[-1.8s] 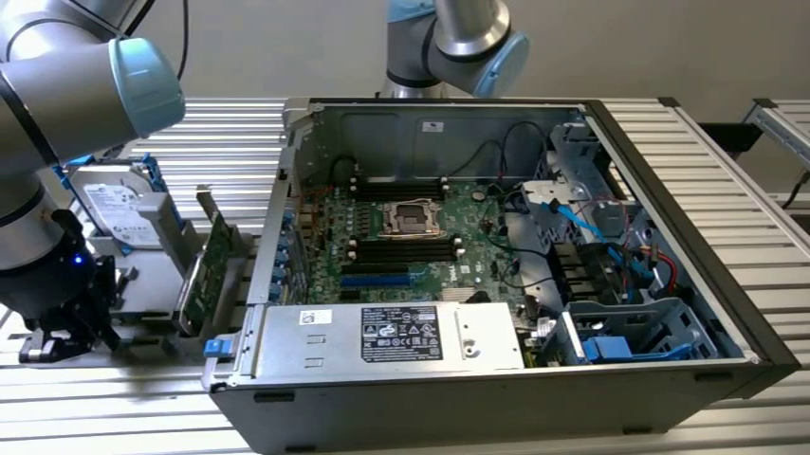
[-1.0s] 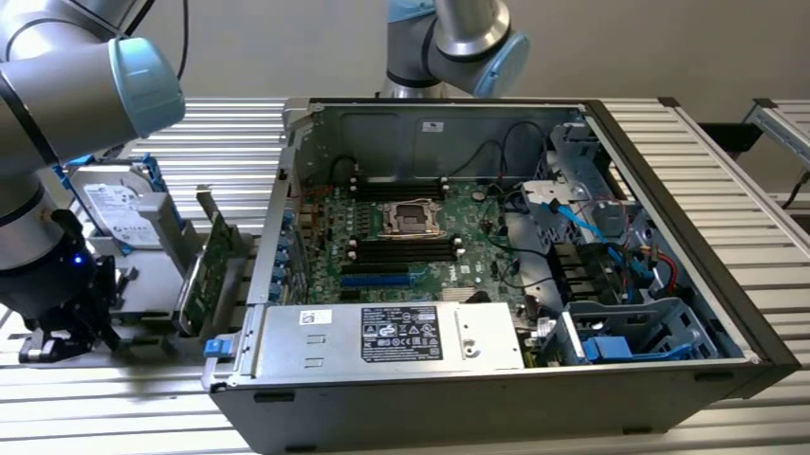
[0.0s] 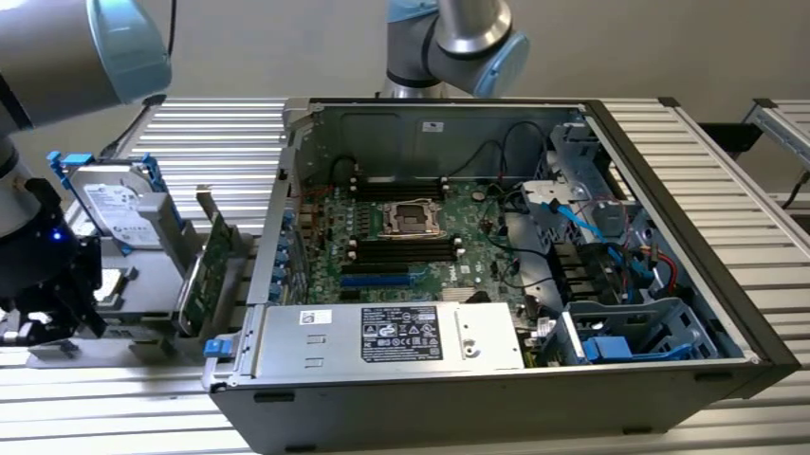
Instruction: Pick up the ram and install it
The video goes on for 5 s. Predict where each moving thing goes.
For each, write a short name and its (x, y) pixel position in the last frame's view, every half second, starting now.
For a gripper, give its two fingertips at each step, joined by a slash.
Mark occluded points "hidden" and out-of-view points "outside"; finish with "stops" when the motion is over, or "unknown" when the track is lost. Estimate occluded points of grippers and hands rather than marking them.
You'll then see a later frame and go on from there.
green RAM stick: (91, 331) (89, 322) (88, 312) (90, 299) (92, 285) (95, 270) (97, 256) (102, 244) (114, 235) (135, 234) (155, 233)
gripper: (94, 335)/(92, 339) (85, 325)/(83, 329) (87, 315)/(85, 319) (93, 303)/(91, 306) (99, 289)/(97, 292) (105, 273)/(103, 277) (110, 259)/(108, 263) (113, 245)/(111, 248) (130, 238)/(128, 242) (149, 237)/(148, 241) (168, 236)/(166, 239)

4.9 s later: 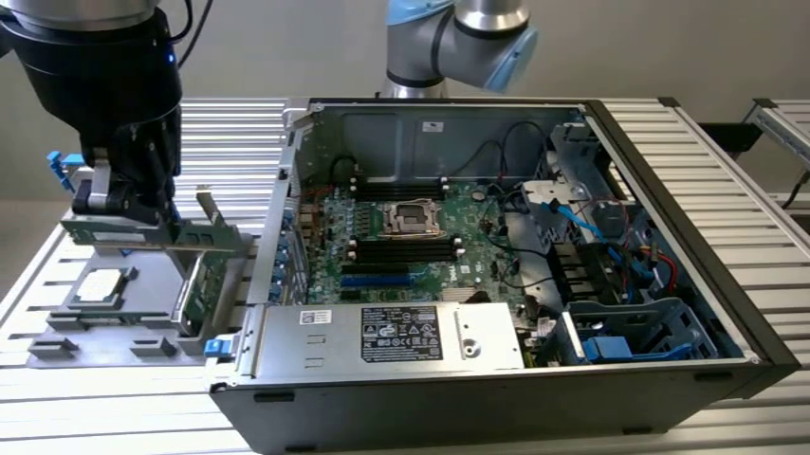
green RAM stick: (152, 234) (165, 231) (183, 229) (209, 225) (237, 221) (263, 215) (287, 209) (310, 202) (332, 196) (354, 189) (375, 182)
gripper: (164, 236)/(163, 240) (180, 232)/(179, 236) (197, 229)/(196, 233) (224, 226)/(223, 230) (252, 222)/(252, 225) (278, 216)/(278, 220) (301, 210)/(301, 213) (323, 203)/(323, 206) (344, 197)/(345, 200) (365, 190)/(366, 192) (384, 182)/(384, 185)

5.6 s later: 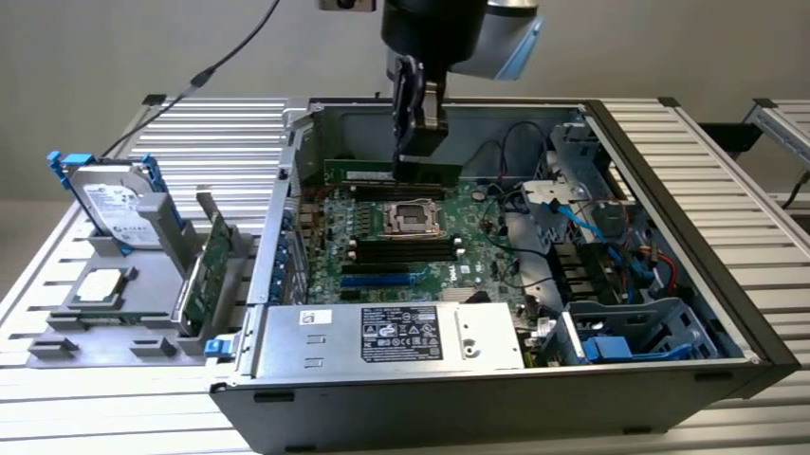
green RAM stick: (394, 173) (402, 166) (408, 159) (410, 156) (415, 157) (415, 160) (415, 162) (415, 162) (415, 162) (412, 164) (411, 169)
gripper: (402, 173)/(402, 176) (412, 166)/(413, 168) (416, 158)/(417, 161) (416, 153)/(417, 155) (423, 155)/(423, 157) (423, 159)/(423, 161) (422, 160)/(422, 162) (422, 160)/(422, 162) (422, 160)/(422, 162) (421, 160)/(422, 162) (418, 169)/(418, 171)

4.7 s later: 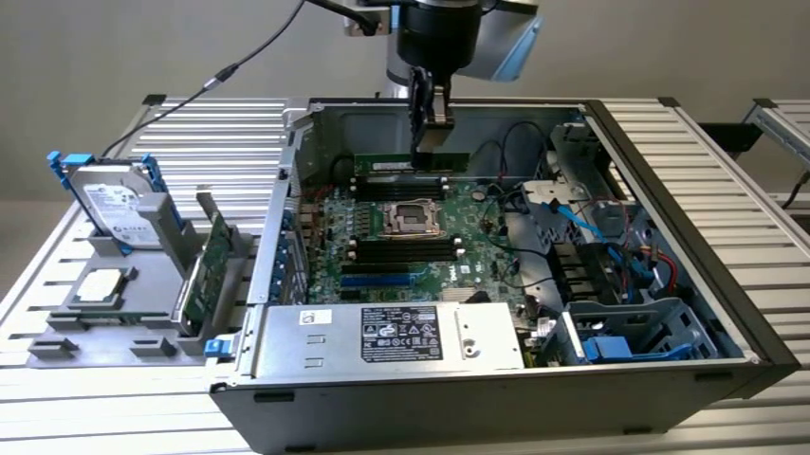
green RAM stick: (411, 164) (411, 173) (411, 182) (411, 190) (411, 199) (412, 206) (413, 211) (413, 220) (412, 228) (411, 233) (410, 236)
gripper: (419, 162)/(419, 164) (418, 174)/(419, 176) (418, 184)/(419, 186) (419, 192)/(419, 195) (419, 199)/(419, 201) (419, 205)/(420, 207) (420, 210)/(420, 213) (420, 220)/(420, 223) (419, 226)/(420, 228) (419, 230)/(419, 233) (417, 235)/(418, 237)

